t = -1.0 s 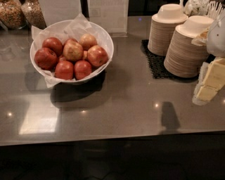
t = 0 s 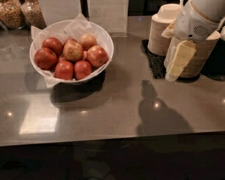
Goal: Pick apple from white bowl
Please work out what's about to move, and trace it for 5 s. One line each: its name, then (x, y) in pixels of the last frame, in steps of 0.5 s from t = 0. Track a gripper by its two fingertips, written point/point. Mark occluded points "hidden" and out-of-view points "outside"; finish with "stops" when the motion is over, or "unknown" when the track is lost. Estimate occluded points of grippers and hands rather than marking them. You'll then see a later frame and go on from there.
robot gripper: (171, 79)/(163, 34) (162, 71)/(152, 26) (153, 64)/(141, 18) (144, 48)/(132, 6) (115, 25)/(108, 0) (88, 13)/(85, 0) (82, 15)/(79, 0) (68, 20)/(68, 0) (63, 22)/(64, 0) (72, 35)/(71, 5) (78, 47)/(76, 19)

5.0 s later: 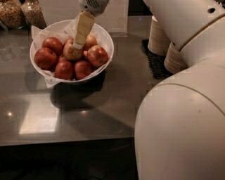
red-yellow apple: (73, 51) (73, 51) (73, 51) (73, 51) (73, 51) (69, 45) (60, 24) (53, 4) (52, 5) (46, 6) (49, 7)
robot gripper: (78, 47)/(76, 19) (72, 57)/(72, 31) (69, 62)/(70, 38) (69, 61)/(71, 40) (70, 59)/(72, 44) (65, 53)/(69, 38) (56, 31)/(62, 17) (46, 10)/(56, 0) (44, 11)/(57, 0) (35, 11)/(53, 0) (37, 12)/(56, 0)

